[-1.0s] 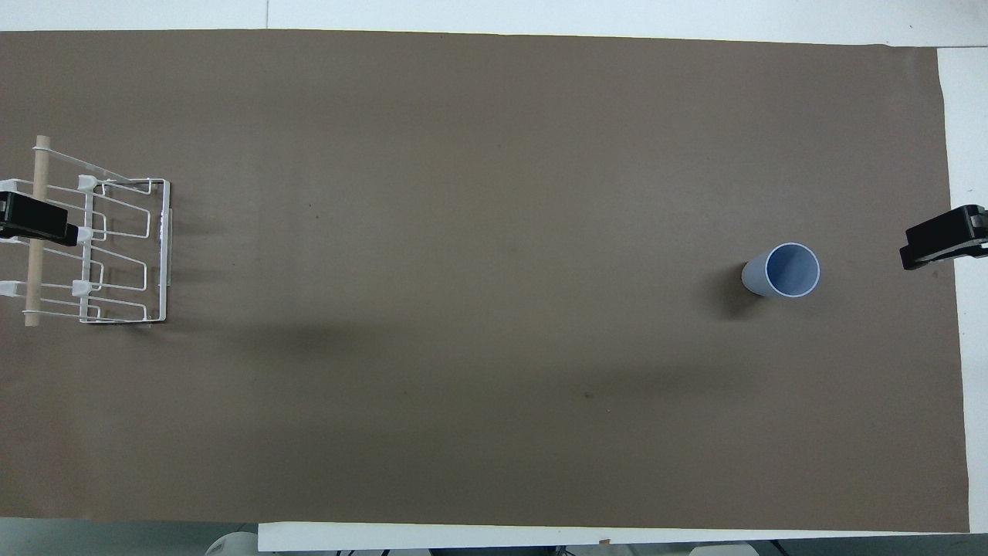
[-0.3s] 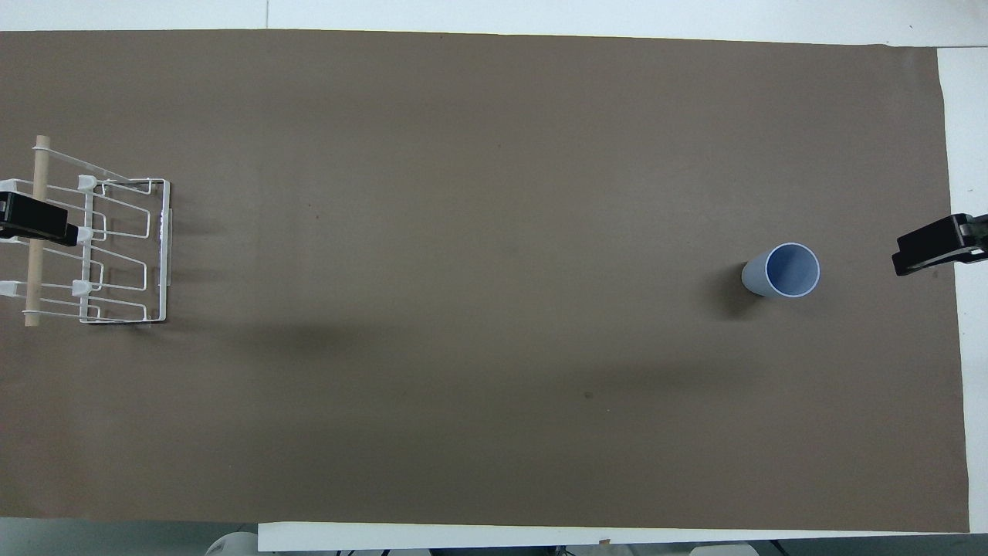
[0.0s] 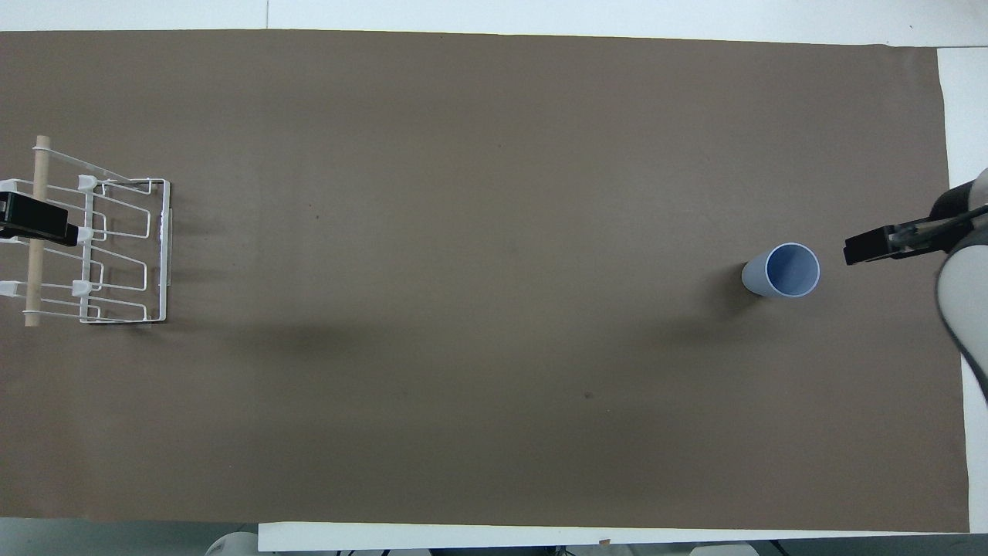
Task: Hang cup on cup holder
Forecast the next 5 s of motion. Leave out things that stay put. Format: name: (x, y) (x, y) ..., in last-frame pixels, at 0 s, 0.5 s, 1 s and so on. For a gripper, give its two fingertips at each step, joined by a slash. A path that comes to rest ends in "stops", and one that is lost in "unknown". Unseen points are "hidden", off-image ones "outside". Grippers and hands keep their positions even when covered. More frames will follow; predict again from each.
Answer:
blue cup: (781, 272) (781, 272) (781, 272) (763, 270) (564, 280) (405, 306) (369, 322) (364, 319) (371, 309) (277, 281) (139, 235)
robot's left gripper: (67, 236)/outside (67, 236)/outside (70, 236)/outside (117, 226)/(34, 242) (193, 178)/(142, 241) (280, 186)/(265, 268) (330, 239)/(321, 315) (343, 275)/(328, 354) (377, 284)/(369, 348) (264, 246)/(262, 308) (127, 202)/(112, 259)
robot's right gripper: (908, 249)/(836, 260) (850, 262)/(792, 270) (815, 275)/(791, 279) (788, 268)/(785, 269) (589, 274)/(587, 274) (424, 318)/(422, 317) (393, 338)/(391, 337) (395, 333)/(392, 332) (400, 325)/(398, 324) (484, 290)/(458, 276) (752, 241)/(693, 230)

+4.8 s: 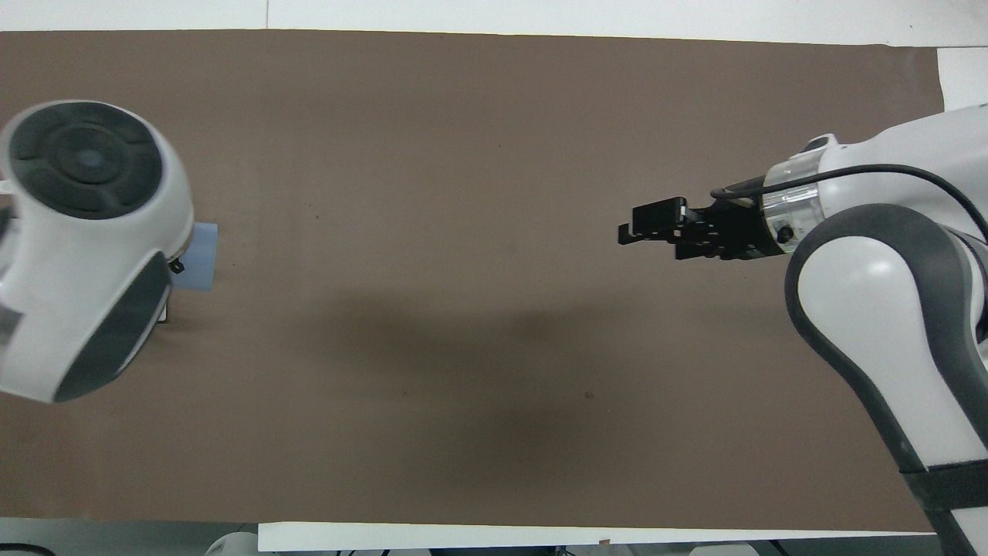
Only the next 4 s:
blue cup: (168, 256) (91, 199) (45, 164) (70, 170) (99, 175) (117, 188) stops
robot's left gripper: (159, 224)/(153, 285) (61, 144)/(41, 200) (27, 140)/(16, 194) (61, 155)/(53, 205) (47, 96)/(38, 164) outside (9, 172)/outside (118, 203)/(48, 239) (132, 230)/(49, 234)
robot's right gripper: (666, 252)/(615, 237) (904, 244)/(829, 233) outside/(926, 242) outside/(923, 249) outside/(933, 255) stops

